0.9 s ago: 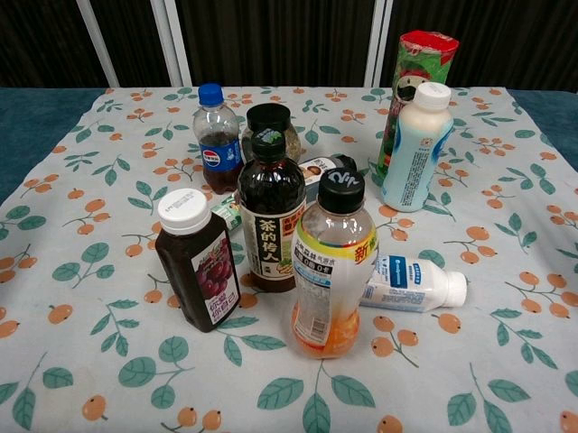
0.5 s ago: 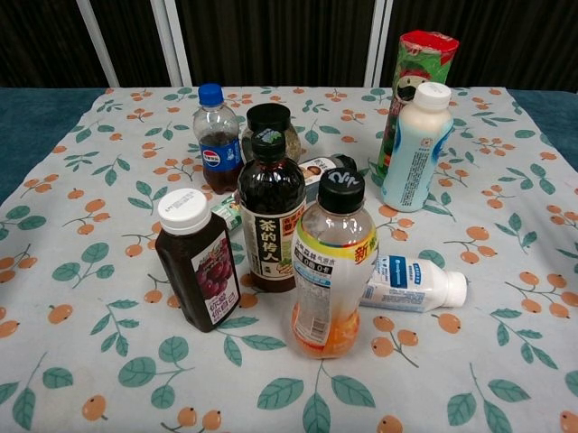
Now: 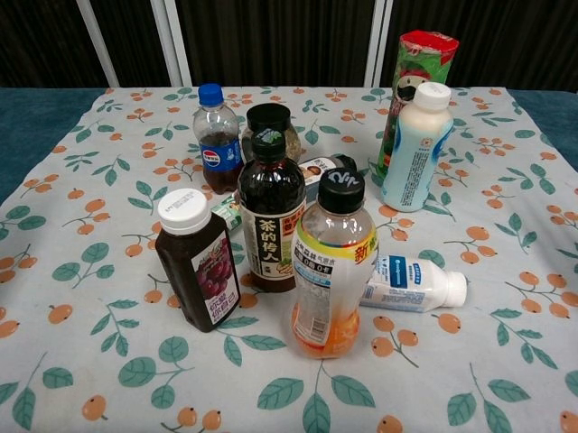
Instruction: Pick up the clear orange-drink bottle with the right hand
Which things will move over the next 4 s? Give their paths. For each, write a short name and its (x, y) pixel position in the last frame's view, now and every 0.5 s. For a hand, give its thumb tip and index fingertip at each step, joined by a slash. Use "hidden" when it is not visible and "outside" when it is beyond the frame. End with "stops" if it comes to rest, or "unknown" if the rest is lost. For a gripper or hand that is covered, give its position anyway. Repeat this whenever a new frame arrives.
clear orange-drink bottle with black cap: (332, 265) (332, 265) (332, 265) (332, 265) (332, 265) (331, 266) (333, 262) (388, 179) (432, 79)
right black and silver robot hand: outside outside (555, 362)/(470, 200) (455, 349)/(396, 210) (370, 327)/(337, 206) (328, 311)/(317, 222) (323, 304)/(318, 218) (377, 220)/(379, 134) (421, 113)/(427, 27)

